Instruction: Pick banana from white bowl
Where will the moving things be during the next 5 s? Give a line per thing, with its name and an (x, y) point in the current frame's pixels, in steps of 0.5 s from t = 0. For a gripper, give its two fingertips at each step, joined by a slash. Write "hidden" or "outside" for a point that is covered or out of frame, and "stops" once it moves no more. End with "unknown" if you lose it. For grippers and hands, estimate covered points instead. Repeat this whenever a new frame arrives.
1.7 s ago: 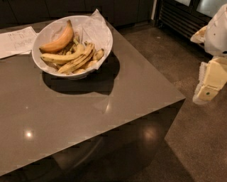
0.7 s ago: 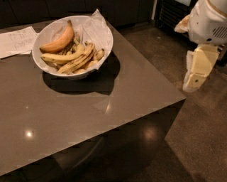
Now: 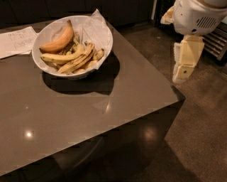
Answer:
robot gripper: (178, 81)/(163, 22) (167, 74)/(153, 18) (156, 67)/(142, 13) (147, 61)/(130, 8) (138, 54)/(120, 1) (122, 50)/(106, 9) (107, 47)/(91, 17) (101, 50)/(87, 29) (99, 56)/(85, 38) (97, 59)/(84, 43) (96, 59)/(82, 44)

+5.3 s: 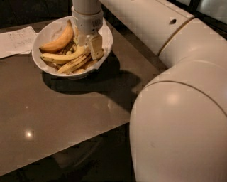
white paper-lined bowl: (72, 47) (72, 47) (72, 47) (72, 47) (72, 47) (72, 47) (71, 48) (74, 48) (75, 48) (76, 49) (77, 49)
robot gripper: (96, 59)/(82, 45) (95, 60)/(81, 46) (95, 60)/(81, 47) (94, 62)/(80, 49) (93, 63)/(80, 51) (93, 63)/(81, 52) (93, 64)/(81, 53) (94, 65)/(83, 54) (94, 65)/(84, 55) stops

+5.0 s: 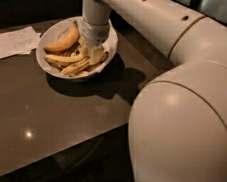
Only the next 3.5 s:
brown-streaked yellow banana: (81, 64) (84, 61) (86, 59) (87, 56) (84, 49) (85, 45) (84, 44) (89, 45)
robot gripper: (93, 65)/(85, 56) (97, 62)/(90, 52) (99, 60)/(93, 50) (100, 57)/(94, 47) (98, 49)/(92, 38) (100, 45)/(95, 34) (100, 45)/(94, 33) (105, 46)/(100, 34)

